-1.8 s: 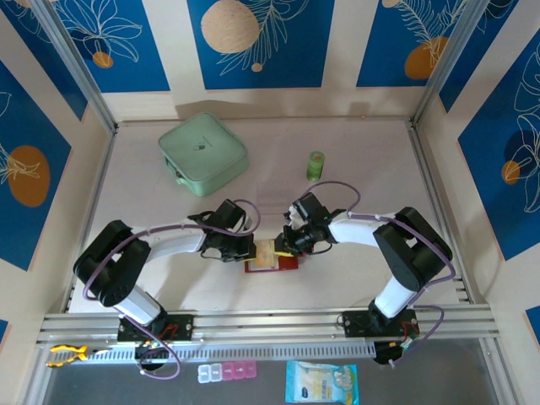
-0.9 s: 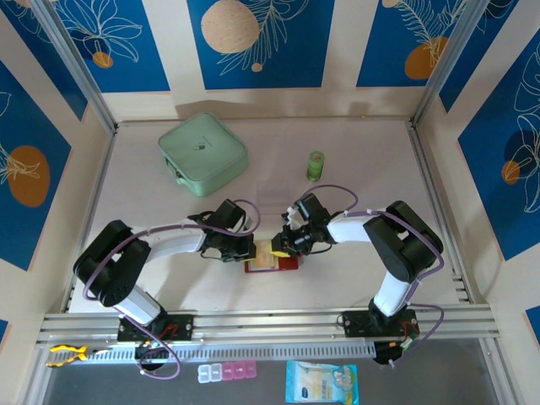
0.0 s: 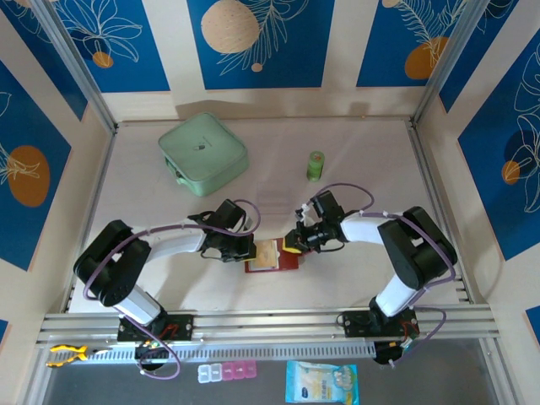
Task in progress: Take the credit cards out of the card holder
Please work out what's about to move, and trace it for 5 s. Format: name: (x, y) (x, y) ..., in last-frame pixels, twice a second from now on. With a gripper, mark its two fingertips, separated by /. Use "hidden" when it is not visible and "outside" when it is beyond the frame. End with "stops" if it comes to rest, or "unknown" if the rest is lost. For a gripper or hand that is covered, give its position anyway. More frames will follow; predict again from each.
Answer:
gold credit card: (265, 254) (265, 254) (265, 254) (269, 253) (273, 251) (280, 251) (277, 251) (276, 251) (275, 251) (276, 253) (275, 233)
robot's right gripper: (289, 240)/(290, 241) (280, 245)/(283, 246) (275, 246)/(278, 247) (276, 245)/(277, 246) (285, 242)/(285, 242) (293, 241)/(294, 241) (288, 240)/(289, 240) (285, 240)/(287, 240) (285, 239)/(286, 239) (287, 241)/(287, 241) (288, 220)/(288, 220)

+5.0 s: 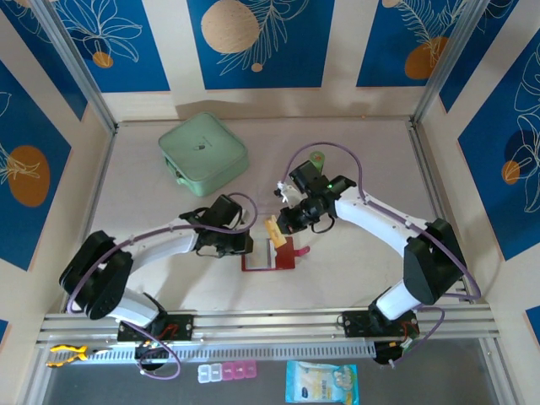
gold credit card: (275, 233) (278, 199) (275, 189) (277, 198) (277, 210) stops
robot's left gripper: (252, 247)/(253, 247) (238, 236)/(241, 236) (231, 238)/(234, 238) (228, 240)/(230, 239) (224, 240)/(226, 240) (225, 239)/(227, 239) (234, 239)/(235, 239) (247, 247)/(247, 247) (245, 250)/(246, 250) stops
robot's right gripper: (288, 220)/(288, 220) (293, 188)/(293, 188) (289, 178)/(289, 178) (290, 190)/(290, 190) (286, 201)/(286, 200) (286, 192)/(287, 187) (282, 192)/(284, 189) (289, 208)/(291, 208) (273, 227)/(280, 228) (262, 235)/(273, 238) (260, 241)/(269, 244)

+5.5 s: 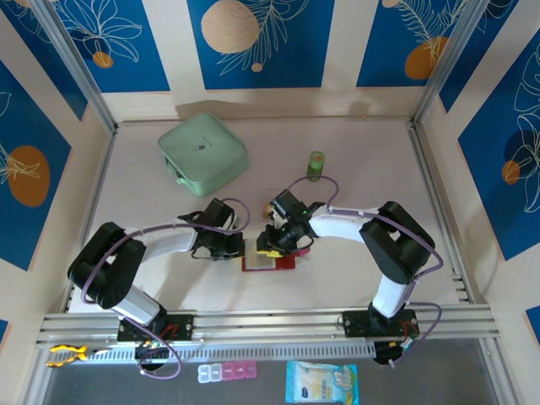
robot's left gripper: (245, 253)/(246, 253) (245, 252)/(245, 252) (247, 245)/(251, 244) (258, 251)/(262, 249) (260, 251)/(263, 249) (271, 243)/(276, 242) (278, 246)/(285, 245) (277, 247)/(286, 245) (273, 244)/(281, 242) (249, 247)/(255, 245) (247, 252)/(252, 250)
robot's right gripper: (264, 242)/(273, 244) (268, 243)/(276, 245) (268, 243)/(276, 245) (269, 242)/(276, 245) (271, 235)/(279, 238) (285, 230)/(293, 233) (298, 230)/(305, 234) (296, 232)/(304, 236) (293, 235)/(301, 238) (276, 237)/(282, 239) (276, 243)/(281, 244)

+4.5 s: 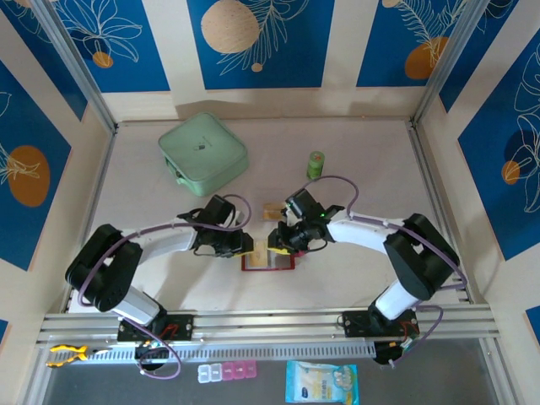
robot's left gripper: (248, 249)/(254, 247) (247, 252)/(252, 250) (249, 251)/(251, 250) (250, 252)/(252, 252) (250, 256)/(252, 256) (249, 259)/(251, 258) (250, 253)/(253, 252) stops
robot's right gripper: (274, 238)/(280, 240) (276, 242)/(281, 244) (277, 242)/(282, 244) (274, 241)/(279, 243) (272, 240)/(277, 241) (272, 240)/(277, 241) (270, 239)/(275, 240) (269, 237)/(273, 238) (269, 240)/(274, 241) (269, 242)/(273, 244) (266, 244)/(270, 245)

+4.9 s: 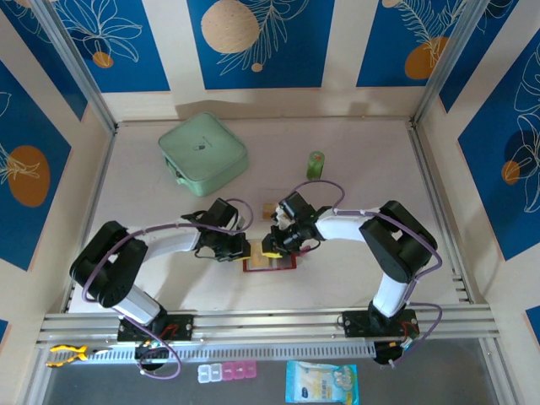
gold credit card: (260, 254) (262, 254) (264, 254) (265, 254) (265, 254) (265, 254) (265, 254) (265, 254) (266, 253) (270, 253) (276, 252)
robot's right gripper: (267, 244)/(270, 245) (268, 244)/(272, 246) (271, 240)/(275, 241) (277, 239)/(281, 240) (275, 241)/(280, 242) (274, 243)/(279, 245) (275, 243)/(280, 245) (273, 244)/(276, 245) (275, 243)/(276, 244) (287, 241)/(288, 242) (288, 240)/(290, 241)

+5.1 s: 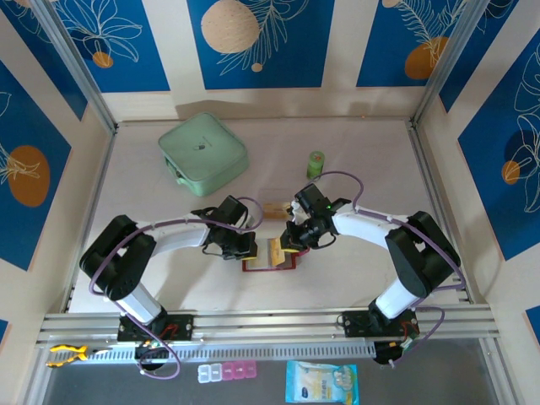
gold credit card: (278, 251) (276, 251) (277, 241) (280, 225) (282, 208) (280, 201) (277, 209) stops
robot's left gripper: (258, 254)/(258, 254) (258, 254)/(258, 254) (256, 254)/(256, 254) (253, 250)/(253, 250) (253, 255)/(254, 255) (249, 250)/(249, 250) (243, 251)/(244, 251) (248, 250)/(249, 250) (247, 253)/(247, 253) stops
robot's right gripper: (288, 240)/(290, 240) (285, 240)/(287, 241) (289, 235)/(290, 235) (294, 207)/(294, 207) (296, 192)/(296, 191) (291, 189)/(291, 189) (290, 193)/(291, 188) (286, 195)/(290, 192) (283, 216)/(286, 215) (270, 229)/(279, 232) (259, 240)/(269, 243)

